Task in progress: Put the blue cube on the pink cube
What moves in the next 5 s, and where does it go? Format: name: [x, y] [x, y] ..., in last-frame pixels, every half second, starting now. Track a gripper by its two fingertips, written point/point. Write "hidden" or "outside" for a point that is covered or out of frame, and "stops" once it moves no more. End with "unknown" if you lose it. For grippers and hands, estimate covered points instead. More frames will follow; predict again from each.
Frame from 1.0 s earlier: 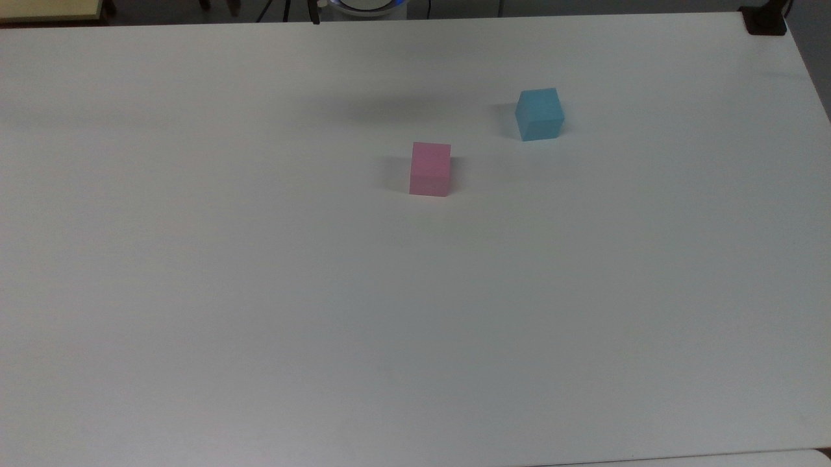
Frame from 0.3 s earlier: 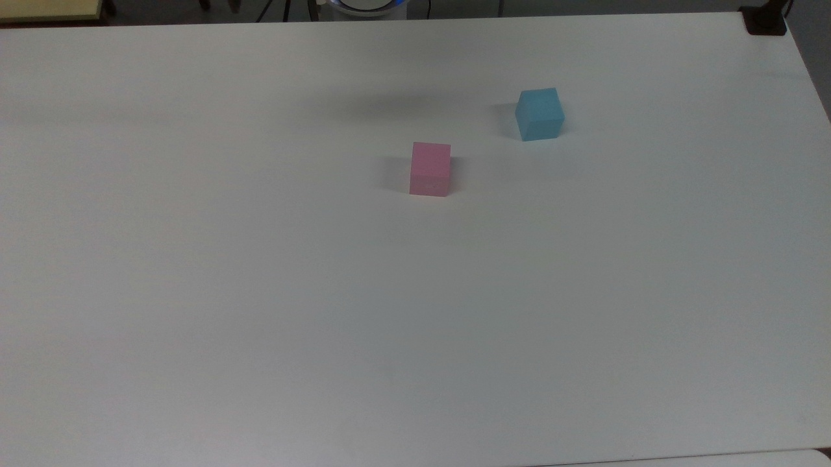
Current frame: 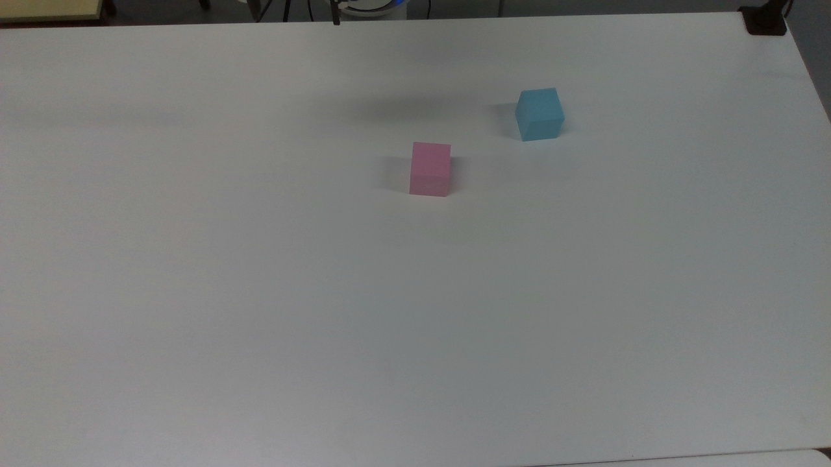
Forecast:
blue cube: [540, 114] [540, 114] [540, 114] [541, 114] [540, 114] [516, 102] [415, 121] [422, 147] [435, 147] stops
gripper: [269, 19]/[338, 24] [369, 36]/[435, 35] [477, 84]/[532, 81] [520, 99]/[569, 93] [534, 113]/[569, 110] [507, 98]/[539, 97] [396, 114]/[430, 116] [406, 142]/[439, 144] [421, 143]/[453, 145] [409, 129]/[465, 135] [323, 43]/[387, 58]

